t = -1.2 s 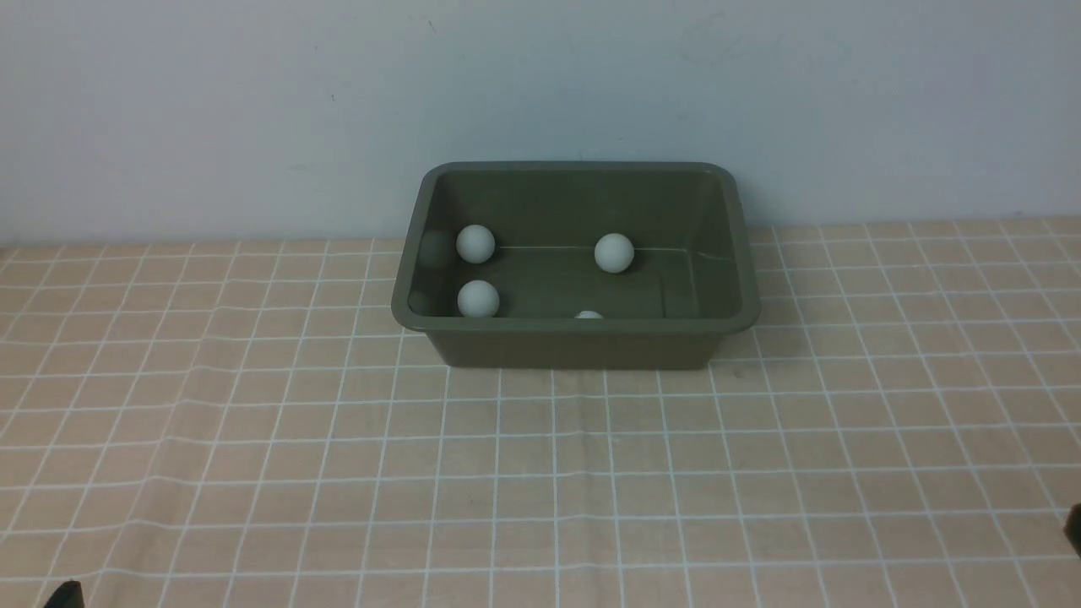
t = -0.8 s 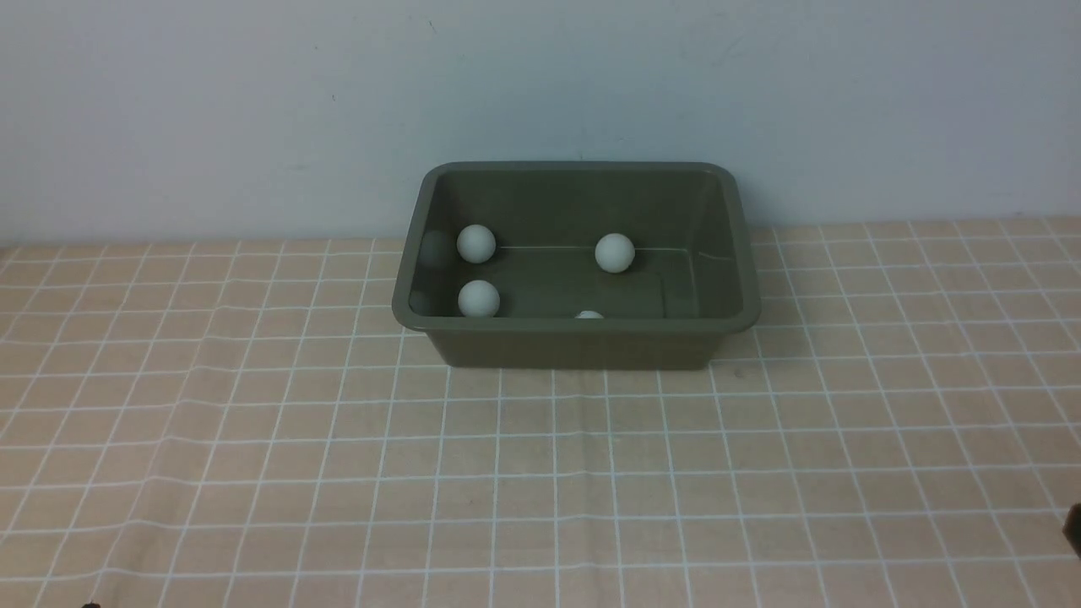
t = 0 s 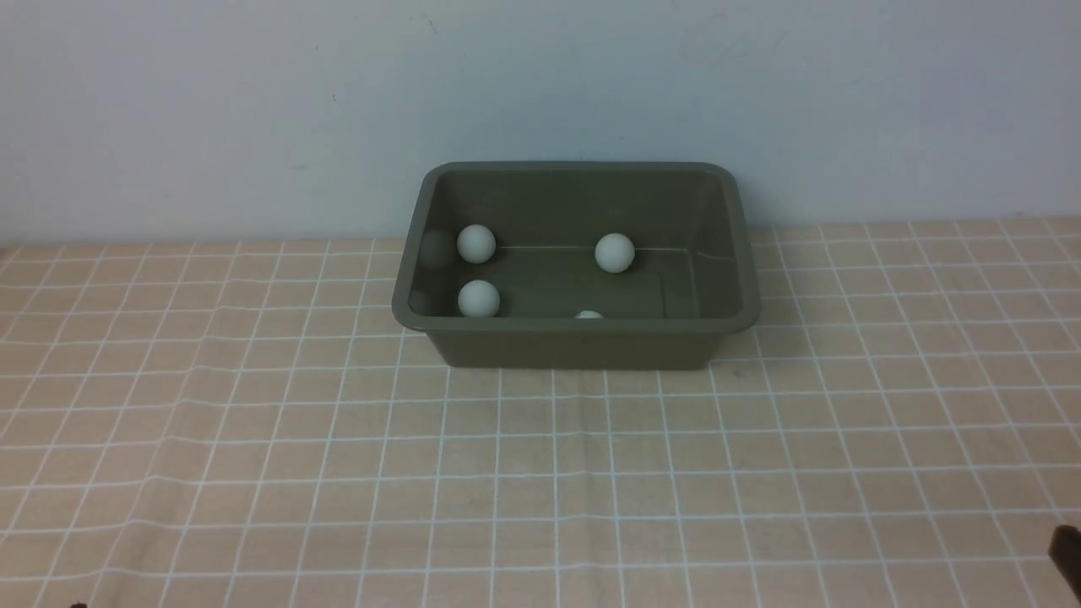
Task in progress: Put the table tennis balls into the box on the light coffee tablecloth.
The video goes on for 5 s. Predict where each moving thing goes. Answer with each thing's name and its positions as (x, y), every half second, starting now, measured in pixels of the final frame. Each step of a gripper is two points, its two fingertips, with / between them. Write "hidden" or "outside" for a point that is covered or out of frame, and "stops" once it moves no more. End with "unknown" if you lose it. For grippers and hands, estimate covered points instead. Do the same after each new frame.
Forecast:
robot's right gripper: (1070, 544)/outside (1053, 569)/outside outside outside outside outside outside outside stops

